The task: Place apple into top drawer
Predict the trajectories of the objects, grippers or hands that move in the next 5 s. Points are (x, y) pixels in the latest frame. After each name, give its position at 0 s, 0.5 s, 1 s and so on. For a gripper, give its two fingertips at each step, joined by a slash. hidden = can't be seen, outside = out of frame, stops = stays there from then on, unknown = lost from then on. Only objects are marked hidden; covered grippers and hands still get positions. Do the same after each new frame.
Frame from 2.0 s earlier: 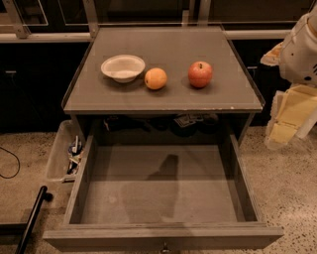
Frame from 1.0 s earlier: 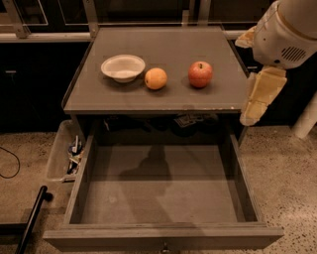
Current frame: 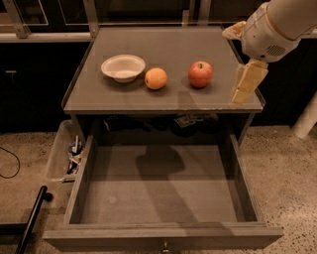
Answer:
red apple: (200, 74) (200, 74) (200, 74) (200, 74) (200, 74) (200, 74) (200, 74) (200, 74) (200, 72) (201, 68) (202, 65)
robot gripper: (236, 103)/(223, 33) (229, 101)/(227, 39) (221, 99)/(230, 44) (214, 97)/(230, 48) (208, 94)/(223, 50) (202, 92)/(215, 54) (197, 91)/(207, 60) (196, 86)/(205, 62) (196, 83)/(204, 60) (196, 80)/(205, 57) (197, 78)/(206, 53)

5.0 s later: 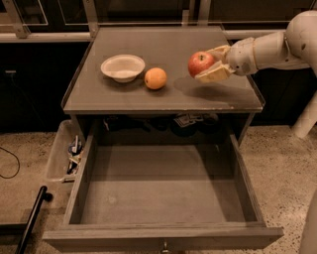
red apple: (202, 65) (208, 72) (212, 88) (213, 117) (213, 127) (202, 140) (192, 158) (189, 167) (184, 173) (182, 176) (182, 176)
robot gripper: (197, 78)/(206, 53) (203, 87)/(211, 58) (207, 105)/(214, 71) (209, 134)/(216, 101) (209, 143)/(215, 111) (197, 156)/(204, 125) (187, 172)/(195, 144) (184, 181)/(192, 154) (179, 187)/(188, 161) (177, 189)/(186, 163) (177, 189)/(186, 163)

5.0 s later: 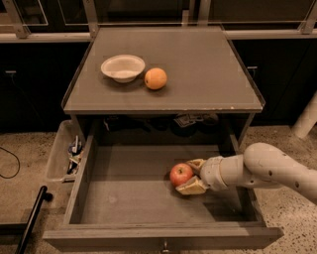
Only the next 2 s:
robot gripper: (177, 189)/(186, 163) (176, 192)/(186, 165) (184, 195)/(193, 159) (196, 198)/(205, 151) (208, 201)/(216, 142)

